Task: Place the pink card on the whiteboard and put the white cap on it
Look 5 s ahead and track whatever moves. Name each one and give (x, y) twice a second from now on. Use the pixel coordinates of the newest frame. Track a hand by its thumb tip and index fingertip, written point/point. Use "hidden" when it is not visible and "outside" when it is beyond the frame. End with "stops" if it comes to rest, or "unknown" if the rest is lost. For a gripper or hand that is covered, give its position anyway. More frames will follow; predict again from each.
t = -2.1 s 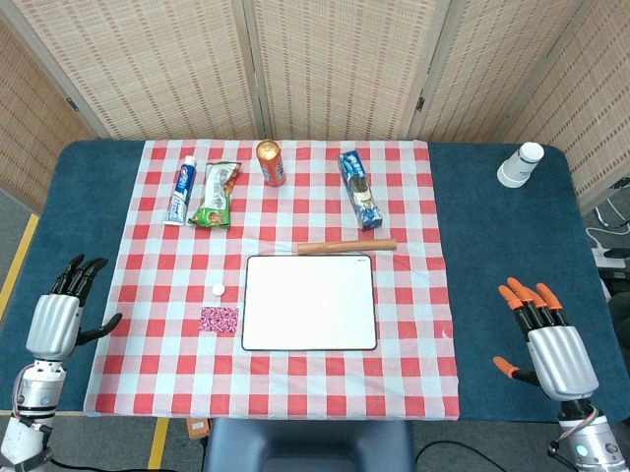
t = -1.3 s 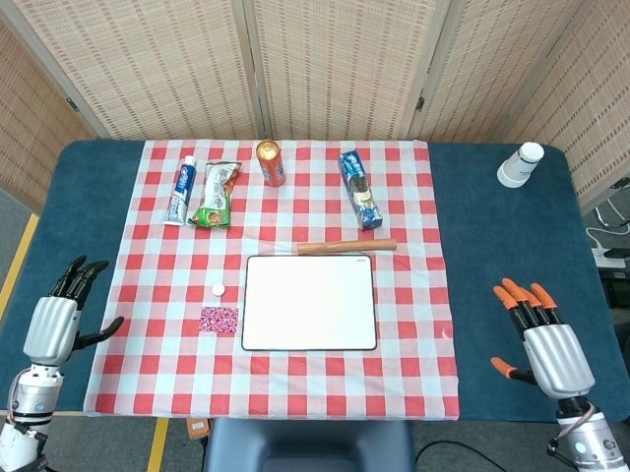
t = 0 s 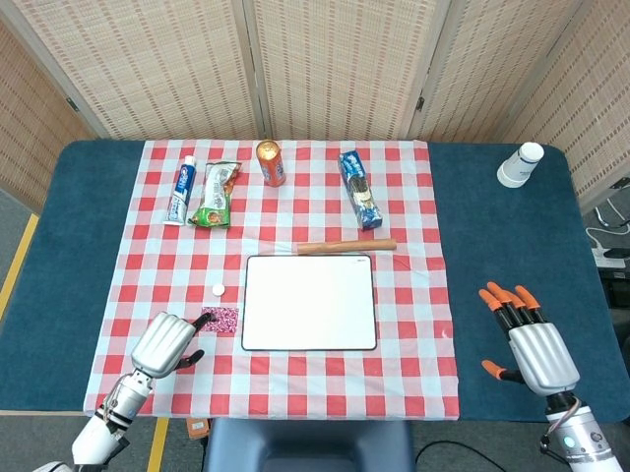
pink patterned card: (219, 320) (219, 320) (219, 320) (219, 320) (219, 320) (219, 320) (219, 320) (219, 320) (218, 321) (228, 318) (261, 312)
left robot hand: (202, 352)/(212, 316) (217, 336)/(224, 302) (220, 337)/(228, 303) (219, 338)/(227, 304) (222, 337)/(230, 305) (224, 336)/(232, 303) (223, 336)/(232, 303) (222, 336)/(230, 304) (221, 335)/(227, 306) (230, 333)/(237, 304) (261, 328)/(270, 297)
right robot hand: (483, 362)/(480, 291) (487, 359)/(485, 287) (488, 357)/(487, 286) (489, 356)/(489, 284) (492, 354)/(494, 282) stops

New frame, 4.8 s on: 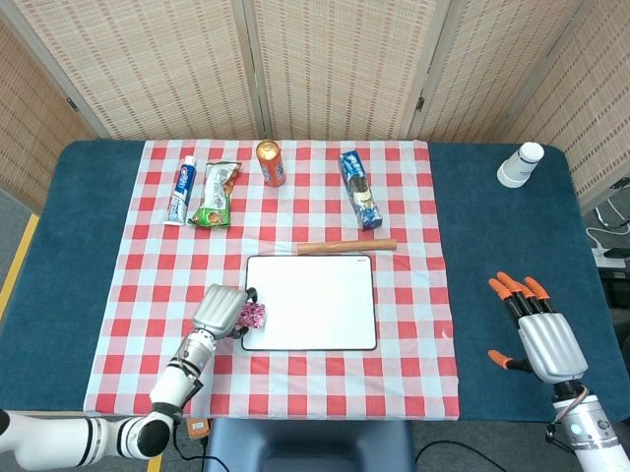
pink patterned card: (246, 314) (284, 310) (299, 304) (296, 299) stops
left robot hand: (246, 329)/(255, 299) (283, 325)/(293, 295) (298, 319)/(309, 288) (285, 310)/(294, 276) (253, 302)/(260, 271) (225, 301)/(229, 275) (222, 300)/(226, 276) (221, 300)/(225, 277) (219, 300)/(223, 278) stops

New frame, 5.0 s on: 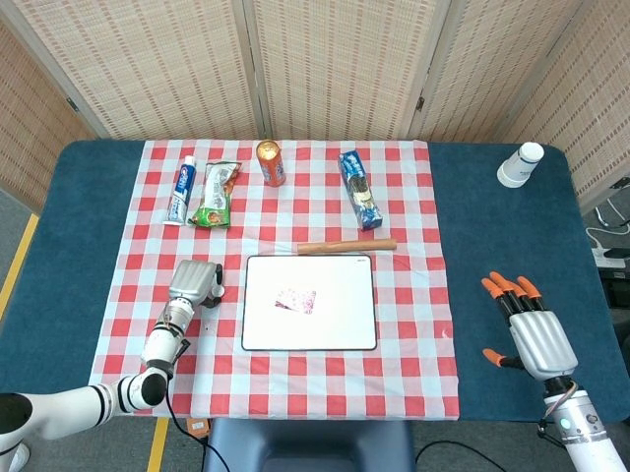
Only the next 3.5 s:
small white cap: (219, 290) (222, 288) (273, 296) (293, 299) (302, 297) stops
left robot hand: (219, 300)/(219, 281) (220, 297)/(223, 279) (272, 305)/(276, 287) (292, 308)/(297, 290) (301, 307)/(305, 288) (300, 305)/(304, 285) (295, 302)/(299, 279) (273, 290)/(276, 266)

